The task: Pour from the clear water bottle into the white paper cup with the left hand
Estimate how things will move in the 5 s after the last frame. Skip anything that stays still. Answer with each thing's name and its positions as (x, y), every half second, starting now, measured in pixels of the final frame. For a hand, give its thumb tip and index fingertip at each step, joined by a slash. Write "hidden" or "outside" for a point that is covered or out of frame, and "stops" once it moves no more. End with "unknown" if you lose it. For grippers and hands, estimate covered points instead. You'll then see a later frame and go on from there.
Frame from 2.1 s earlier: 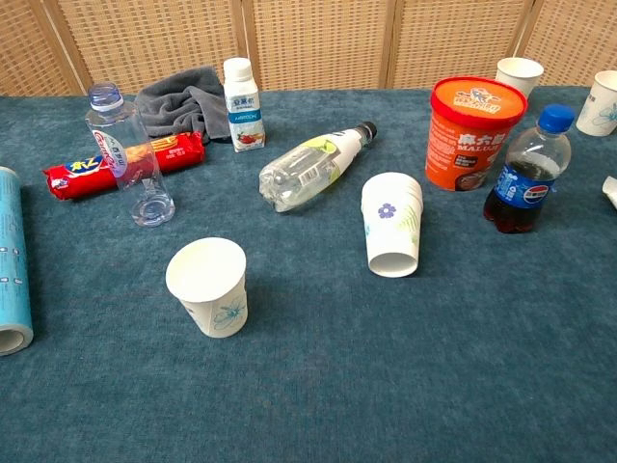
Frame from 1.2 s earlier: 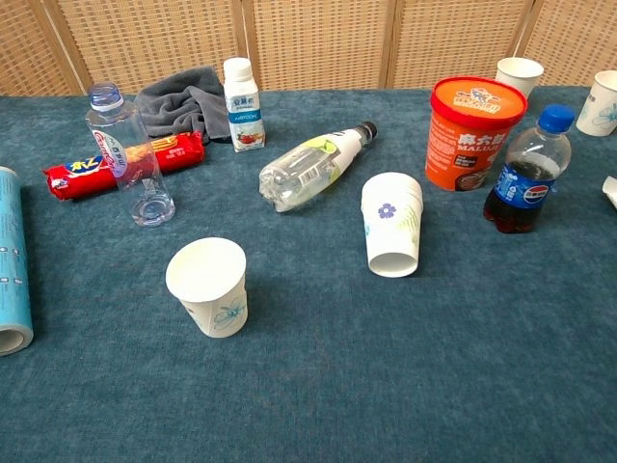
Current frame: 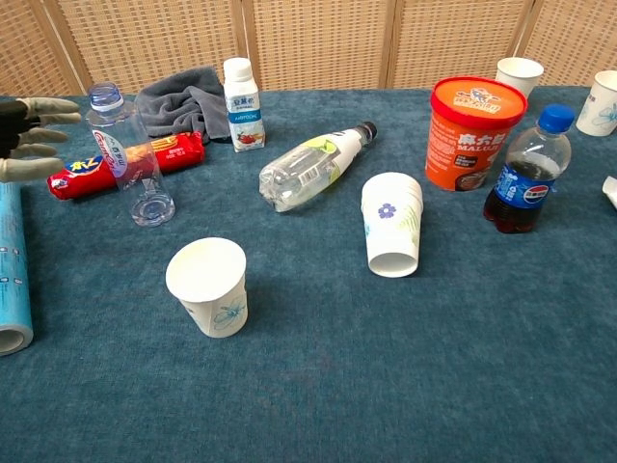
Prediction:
clear Ganten water bottle: (130, 157) (130, 157) (135, 160) (131, 146) (132, 118) (142, 113) (153, 126) (163, 137) (173, 150) (181, 155) (193, 156)
left robot hand: (61, 166)/(77, 107) (103, 170)/(110, 113) (135, 180)/(147, 136) (139, 168)/(155, 132) (137, 143)/(161, 108) (142, 140)/(174, 104) (147, 154)/(185, 113) (150, 169)/(196, 134) (157, 176)/(206, 150) (164, 177)/(217, 152) (173, 173)/(229, 158)

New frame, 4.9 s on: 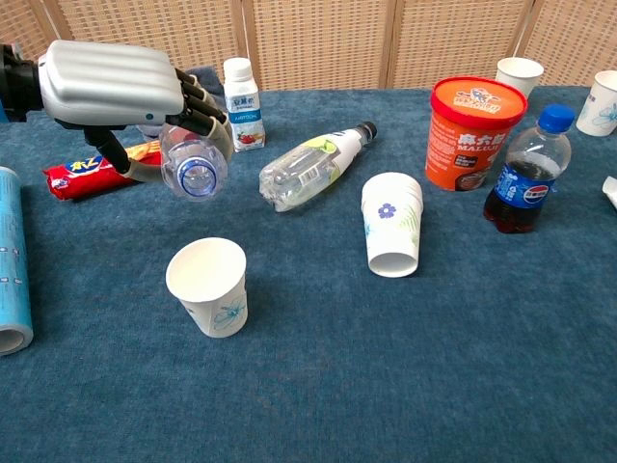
clear Ganten water bottle: (192, 156) (199, 156) (202, 154) (206, 154) (210, 157) (211, 157) (212, 155) (213, 154) (215, 156) (214, 156) (196, 147)
left robot hand: (172, 174)/(228, 157) (179, 170)/(233, 162) (181, 163)/(235, 161) (186, 159)/(241, 162) (191, 158)/(244, 165) (193, 156)/(246, 165) (196, 150)/(248, 161) (198, 148)/(250, 161) (200, 150)/(252, 163) (197, 156)/(250, 162) (175, 162)/(228, 139)

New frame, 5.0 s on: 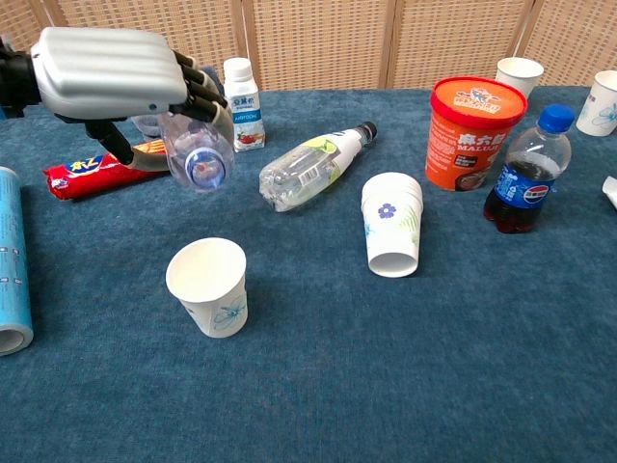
clear Ganten water bottle: (196, 147) (165, 105) (152, 97) (145, 107) (155, 135) (166, 158) (168, 166) stops
left robot hand: (175, 162)/(228, 139) (161, 138)/(197, 86) (156, 118)/(182, 84) (153, 124)/(175, 100) (162, 153)/(184, 128) (173, 177)/(194, 150) (173, 187)/(197, 154) (169, 191)/(191, 141) (163, 190)/(179, 129) (133, 180)/(149, 119) (65, 168)/(101, 103)

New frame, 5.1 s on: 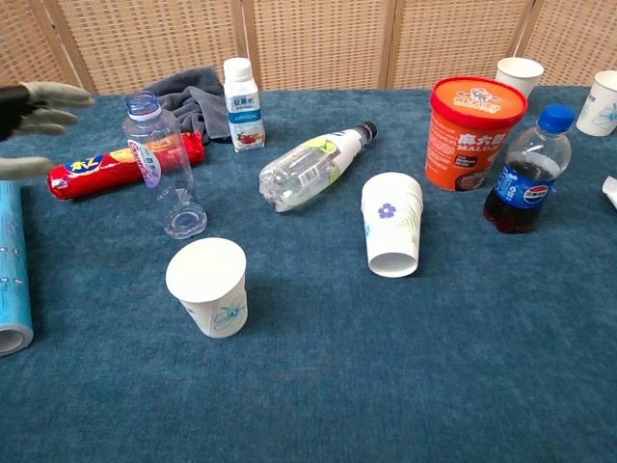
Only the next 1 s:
robot's left hand: (84, 128) outside outside

